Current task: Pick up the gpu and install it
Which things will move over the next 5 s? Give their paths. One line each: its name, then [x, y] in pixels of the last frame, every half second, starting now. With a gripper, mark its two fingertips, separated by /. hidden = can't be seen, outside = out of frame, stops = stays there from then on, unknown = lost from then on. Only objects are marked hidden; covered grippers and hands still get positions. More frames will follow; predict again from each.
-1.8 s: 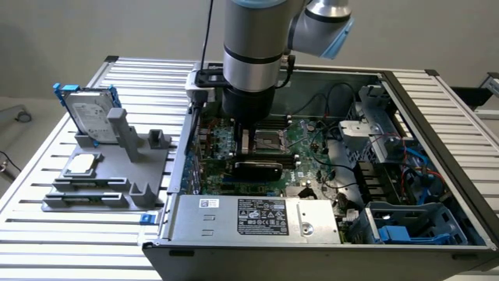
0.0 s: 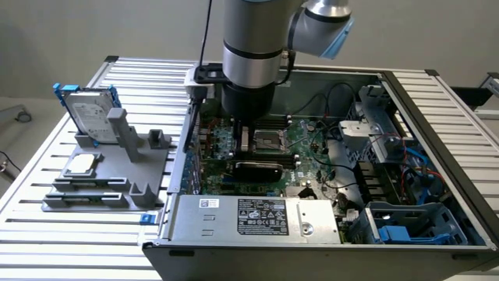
gripper: [240, 155]/[240, 155] [237, 153]/[237, 153] [232, 150]/[232, 150] [225, 149]/[225, 149] [217, 149]/[217, 149] [212, 149]/[212, 149] [210, 150]/[210, 150] stops

